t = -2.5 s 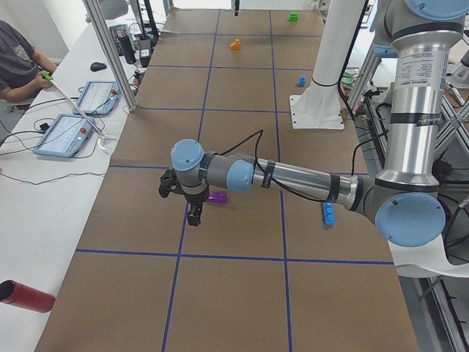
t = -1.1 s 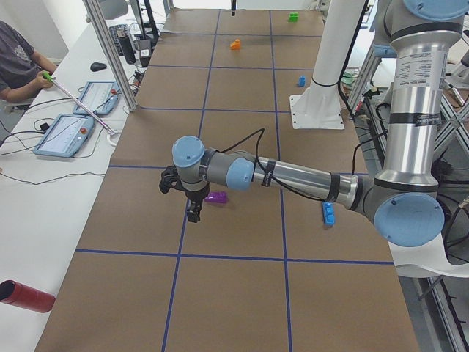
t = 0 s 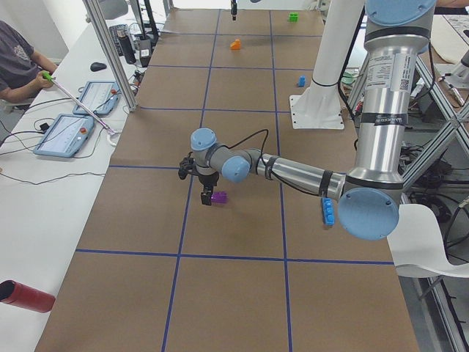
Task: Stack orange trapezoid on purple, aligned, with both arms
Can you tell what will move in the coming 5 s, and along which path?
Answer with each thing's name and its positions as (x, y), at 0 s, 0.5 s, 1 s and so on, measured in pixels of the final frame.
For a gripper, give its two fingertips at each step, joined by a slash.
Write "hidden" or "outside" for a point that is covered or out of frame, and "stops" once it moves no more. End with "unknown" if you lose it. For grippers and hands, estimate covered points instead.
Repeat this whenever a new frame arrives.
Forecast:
purple trapezoid block: (216, 197) (216, 197) (215, 192) (213, 177) (211, 161) (218, 130) (224, 109) (225, 105) stops
robot's left gripper: (209, 204)/(214, 186) (215, 204)/(220, 187) (219, 205)/(223, 189) (222, 205)/(224, 194) (219, 172)/(220, 166) (225, 131)/(226, 125) (230, 110)/(230, 105) (232, 109)/(232, 105) stops

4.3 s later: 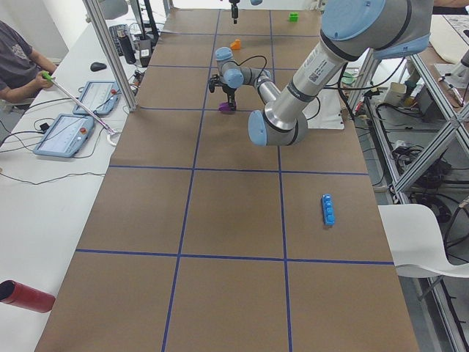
orange trapezoid block: (235, 45) (235, 45) (235, 45) (235, 45) (235, 45) (235, 45) (232, 44) (230, 44) (229, 49) (232, 68) (234, 87)
robot's left gripper: (234, 110)/(234, 106) (235, 110)/(235, 106) (235, 111)/(235, 104) (229, 105)/(229, 94) (227, 104)/(228, 93) (227, 104)/(228, 92) (227, 103)/(228, 92) (227, 102)/(227, 91) (224, 107)/(225, 95) (220, 134)/(224, 121) (218, 150)/(222, 137)
robot's right gripper: (235, 22)/(233, 17) (235, 22)/(233, 17) (235, 23)/(233, 17) (232, 31)/(231, 25) (233, 39)/(233, 33) (234, 45)/(233, 38) (235, 47)/(234, 40) (235, 46)/(234, 43) (225, 51)/(225, 48) (225, 73)/(224, 70) (231, 92)/(231, 89)

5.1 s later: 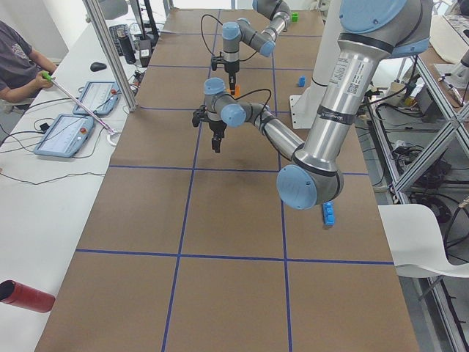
robot's left gripper: (218, 152)/(222, 138) (219, 154)/(223, 140) (219, 153)/(223, 139) (219, 152)/(223, 138) (219, 151)/(223, 137) (219, 151)/(223, 137) (219, 151)/(223, 137) (219, 150)/(223, 136) (219, 149)/(223, 135) (219, 148)/(223, 133) (206, 174)/(214, 159)
robot's right gripper: (232, 94)/(232, 91) (234, 99)/(234, 95) (232, 101)/(232, 97) (232, 101)/(232, 98) (232, 102)/(232, 98) (233, 102)/(233, 99) (234, 103)/(234, 99) (234, 104)/(234, 100) (234, 104)/(234, 99) (230, 98)/(229, 89) (224, 65)/(225, 58)

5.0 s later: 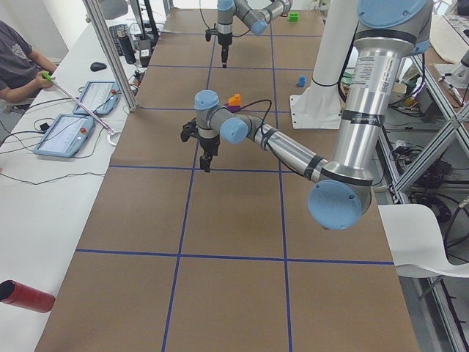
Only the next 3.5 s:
robot's left gripper: (207, 172)/(215, 156) (187, 214)/(198, 194) (179, 243)/(190, 220) stops
robot's right gripper: (224, 67)/(225, 60) (224, 38)/(224, 30) (229, 20)/(228, 14) (231, 17)/(231, 10) stops

